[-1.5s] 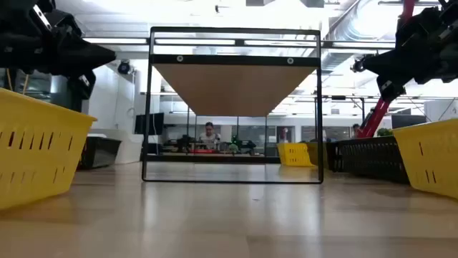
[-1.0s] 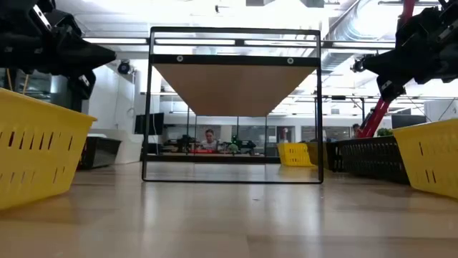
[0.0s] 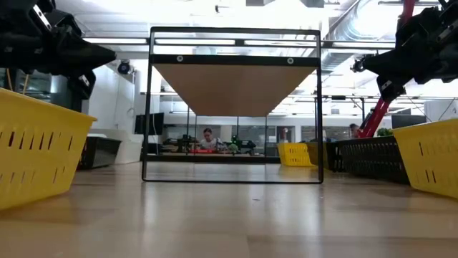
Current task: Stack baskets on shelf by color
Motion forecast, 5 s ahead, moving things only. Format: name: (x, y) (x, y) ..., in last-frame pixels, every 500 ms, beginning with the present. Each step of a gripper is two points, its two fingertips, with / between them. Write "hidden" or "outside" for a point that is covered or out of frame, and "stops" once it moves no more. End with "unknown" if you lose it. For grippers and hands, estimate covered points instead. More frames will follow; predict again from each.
robot's left gripper: (116, 41)/(116, 41) (116, 41)/(116, 41) (116, 41)/(116, 41) (116, 41)/(116, 41) (116, 41)/(116, 41) (116, 41)/(116, 41) (116, 41)/(116, 41) outside outside (125, 48)/(142, 34) (102, 80)/(111, 73)

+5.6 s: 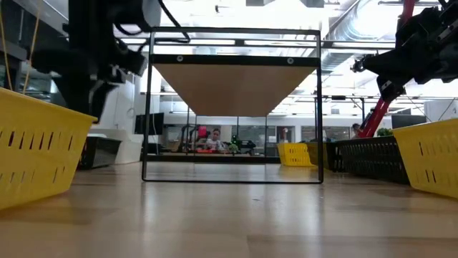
black slotted plastic basket: (89, 153) (89, 153) (98, 126) (153, 36) (223, 17) (245, 21) (245, 29) (242, 36) stops
robot's left gripper: (99, 113)/(88, 115) (85, 138)/(73, 144) (83, 115)/(82, 115) outside outside (199, 3)/(199, 3) (195, 21)/(195, 21) (196, 18)/(189, 20) (205, 15)/(184, 22) outside outside

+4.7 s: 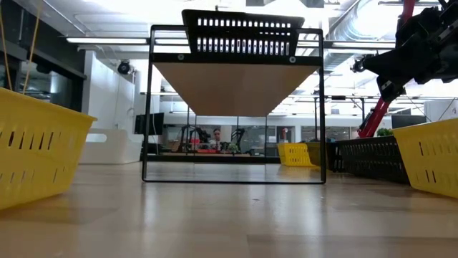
black slotted plastic basket: (242, 37) (242, 37) (242, 37) (242, 37) (242, 37) (240, 29) (225, 22) (170, 72) (108, 142) (104, 156) (104, 156)
robot's left gripper: outside outside outside outside outside outside outside outside outside (109, 20)/(112, 3) (78, 93)/(93, 83)
robot's right gripper: (364, 65)/(364, 65) (364, 61)/(364, 61) (365, 6)/(365, 6) outside/(349, 9) (399, 87)/(409, 93) (375, 128)/(367, 128) (366, 146)/(354, 143) (360, 115)/(353, 115) (355, 75)/(354, 82) (352, 73)/(352, 79) (350, 73)/(351, 80)

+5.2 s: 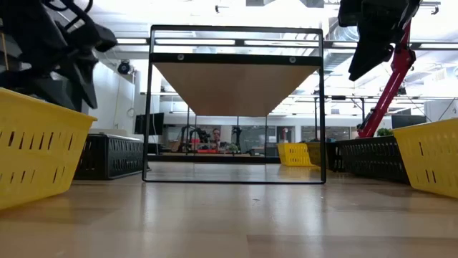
black slotted plastic basket: (104, 156) (106, 156) (113, 156) (117, 156) (117, 156) (117, 156) (117, 156) (118, 156) (121, 156) (126, 138) (119, 97)
robot's left gripper: (81, 105)/(97, 96) (75, 128)/(99, 120) (94, 131)/(102, 128) (104, 105)/(104, 105) (53, 53)/(49, 44) (72, 108)/(50, 102) (49, 121)/(53, 115) (64, 139)/(69, 130) (74, 139)/(75, 134) (86, 122)/(86, 122) (78, 75)/(78, 75)
robot's right gripper: (350, 74)/(351, 80) (350, 74)/(351, 80) (350, 74)/(351, 80) (349, 73)/(350, 79) (347, 73)/(348, 79) (345, 73)/(347, 79) stops

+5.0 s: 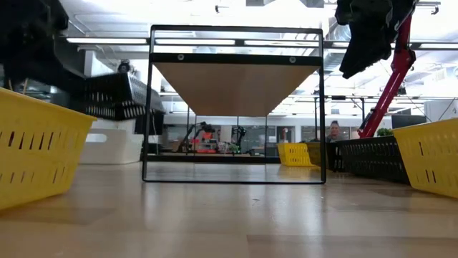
black slotted plastic basket: (119, 97) (185, 87) (170, 120) (155, 153) (155, 153) (155, 153) (156, 151) (158, 132) (153, 83) (170, 29) (205, 21)
robot's left gripper: (78, 75)/(78, 75) outside outside outside (139, 74)/(136, 72) (153, 130)/(147, 134) (150, 141)/(146, 144) (152, 115)/(152, 115) (145, 70)/(145, 70) outside outside
robot's right gripper: (341, 72)/(344, 78) (307, 33)/(308, 44) (301, 25)/(302, 36) (301, 25)/(302, 36) (302, 26)/(303, 37) (303, 32)/(305, 41) (302, 32)/(305, 42) (302, 32)/(305, 42) (303, 29)/(306, 39) (314, 8)/(316, 19) (314, 8)/(316, 17)

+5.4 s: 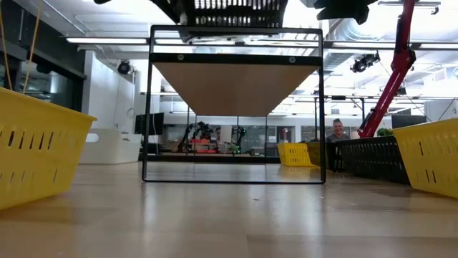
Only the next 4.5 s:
black slotted plastic basket: (233, 14) (240, 23) (246, 32) (255, 38) (258, 39) (258, 39) (258, 39) (249, 39) stops
robot's left gripper: (181, 6)/(181, 6) (198, 27)/(198, 27) (198, 26)/(197, 26) (210, 25)/(201, 29) outside outside outside outside outside outside
robot's right gripper: (314, 8)/(316, 18) (314, 9)/(316, 18) (315, 12)/(317, 21) (315, 12)/(317, 20) (315, 10)/(315, 20) (329, 40)/(329, 40) (313, 52)/(313, 52) (303, 38)/(303, 38) (344, 68)/(345, 69) (353, 129)/(374, 133)

